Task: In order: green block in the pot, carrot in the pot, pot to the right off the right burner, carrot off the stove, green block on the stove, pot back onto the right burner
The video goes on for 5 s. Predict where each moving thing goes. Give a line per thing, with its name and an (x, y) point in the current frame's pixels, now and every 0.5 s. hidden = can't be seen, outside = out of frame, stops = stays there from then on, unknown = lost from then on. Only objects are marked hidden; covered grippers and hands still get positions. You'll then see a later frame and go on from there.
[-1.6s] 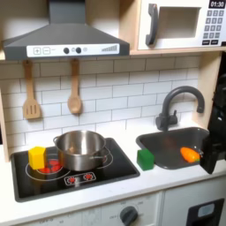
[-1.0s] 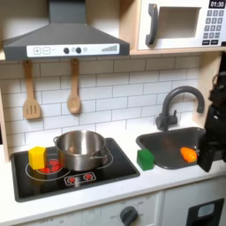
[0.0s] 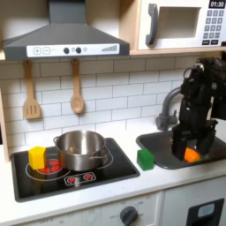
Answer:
gripper: (192, 151) (181, 143) (173, 137) (166, 136) (160, 134) (154, 135) (151, 138) (150, 143) (150, 149) (148, 154) (147, 158)

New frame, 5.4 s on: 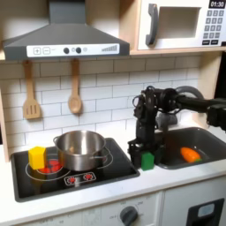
green block: (145, 160) (146, 160) (148, 157) (150, 149) (150, 139) (145, 129) (133, 119) (119, 118) (107, 117) (98, 119) (90, 121)
gripper: (146, 161) (146, 163) (149, 163) (150, 152) (150, 140) (145, 131) (132, 119) (118, 118) (105, 119) (96, 120) (87, 122)

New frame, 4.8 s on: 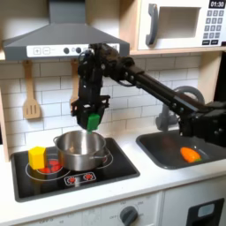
green block: (91, 121) (87, 125) (80, 138) (73, 149) stops
gripper: (90, 122) (86, 123) (86, 124) (88, 128) (101, 125) (117, 124) (139, 123) (154, 125) (169, 124) (181, 127) (191, 129)

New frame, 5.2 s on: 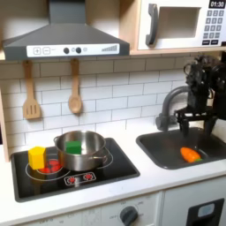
gripper: (196, 131) (207, 135) (213, 137) (213, 138) (209, 140) (203, 144) (200, 148) (199, 154) (197, 155) (196, 156) (194, 158)

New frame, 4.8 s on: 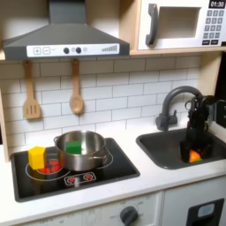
toy carrot: (191, 155) (191, 155) (190, 155) (191, 152) (193, 143) (193, 136) (186, 130) (177, 122) (167, 116) (154, 114) (142, 111)
gripper: (195, 157) (194, 157) (191, 157) (192, 154) (195, 144) (195, 136) (188, 129) (181, 120) (171, 115) (159, 113) (145, 110)

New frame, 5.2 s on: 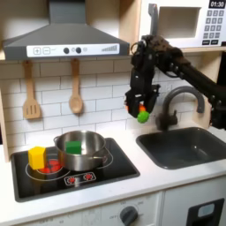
toy carrot: (138, 111) (123, 113) (109, 118) (98, 122) (89, 123) (85, 128) (89, 149) stops
gripper: (141, 111) (127, 112) (114, 118) (101, 122) (91, 123) (86, 124) (84, 125) (80, 128) (80, 127) (80, 130) (83, 133)

